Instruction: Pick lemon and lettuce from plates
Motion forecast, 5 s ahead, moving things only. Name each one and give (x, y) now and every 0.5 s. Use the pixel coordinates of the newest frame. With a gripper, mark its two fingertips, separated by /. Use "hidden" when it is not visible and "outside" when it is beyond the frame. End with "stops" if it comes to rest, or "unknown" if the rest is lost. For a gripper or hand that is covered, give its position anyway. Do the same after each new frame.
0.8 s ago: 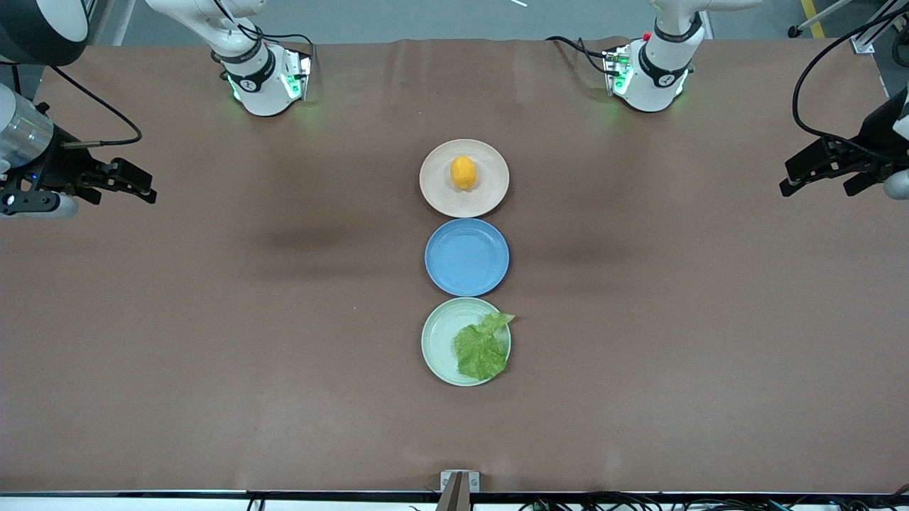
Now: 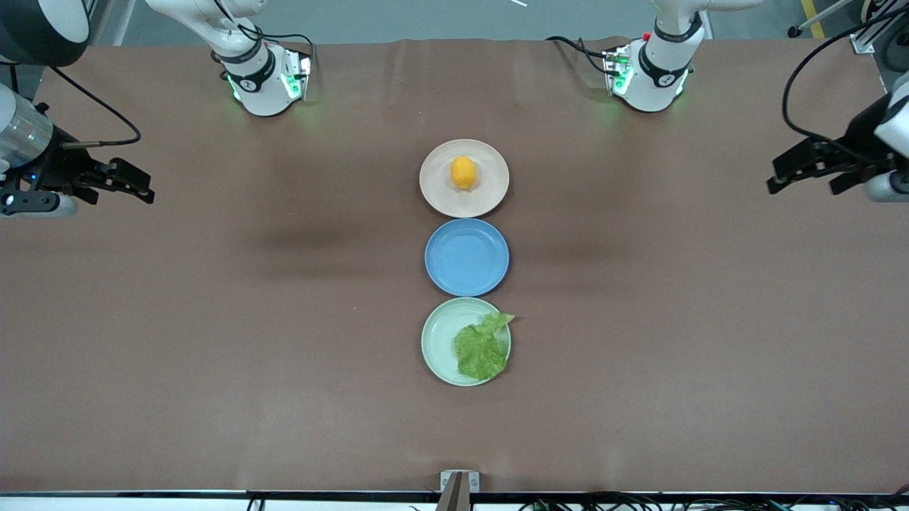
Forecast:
yellow lemon: (463, 173) (463, 173) (463, 173) (463, 173) (463, 173) (463, 173) hidden hidden (454, 178) (403, 199) (275, 256)
green lettuce leaf: (481, 348) (481, 348) (481, 348) (481, 348) (481, 348) (480, 349) (479, 353) (494, 351) (550, 321) (623, 284) (646, 272)
robot's left gripper: (769, 190)/(826, 190) (599, 250)/(647, 252) (508, 310)/(547, 303) (487, 349)/(520, 336) (473, 344)/(505, 333) (478, 343)/(495, 337) (486, 344)/(486, 344) (495, 348)/(496, 348) (558, 315)/(559, 315) (633, 279)/(634, 279) (661, 263)/(662, 263)
robot's right gripper: (99, 200)/(151, 199) (98, 207)/(150, 206) (172, 229)/(218, 233) (330, 209)/(371, 219) (408, 206)/(444, 216) (435, 193)/(470, 201) (443, 180)/(477, 184) (446, 171)/(480, 174) (450, 172)/(474, 175) (392, 196)/(419, 202) (255, 256)/(283, 259)

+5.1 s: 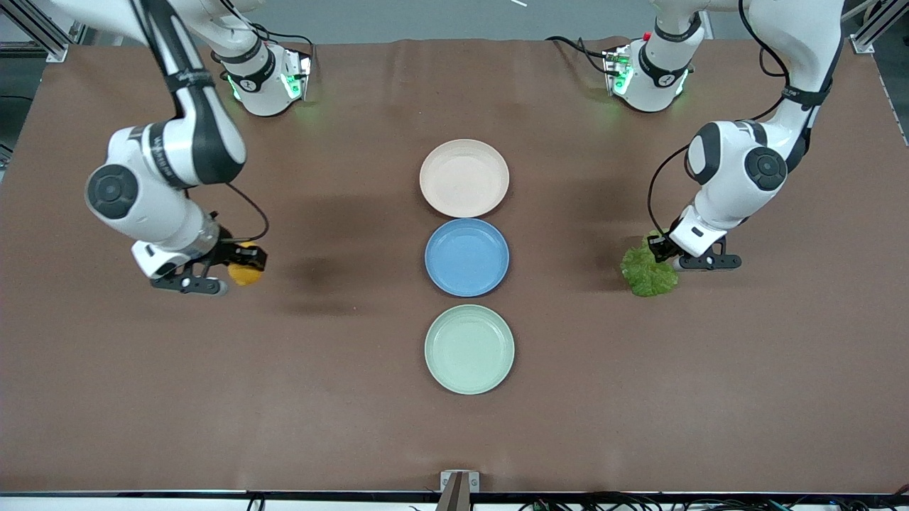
robot's left gripper: (658, 260)/(660, 260) (651, 259)/(666, 259) (688, 220)/(729, 222) (751, 183)/(804, 187) (793, 174)/(850, 178) (780, 181)/(836, 186) (785, 184)/(842, 188) (787, 183)/(844, 187) (791, 183)/(849, 187) stops
robot's right gripper: (234, 263)/(262, 266) (227, 276)/(252, 276) (239, 276)/(263, 276) (230, 276)/(265, 275) (158, 259)/(203, 258) (103, 230)/(156, 229) (67, 223)/(123, 225) (74, 217)/(130, 219) (92, 211)/(144, 213) (90, 181)/(143, 183) (96, 185)/(148, 185)

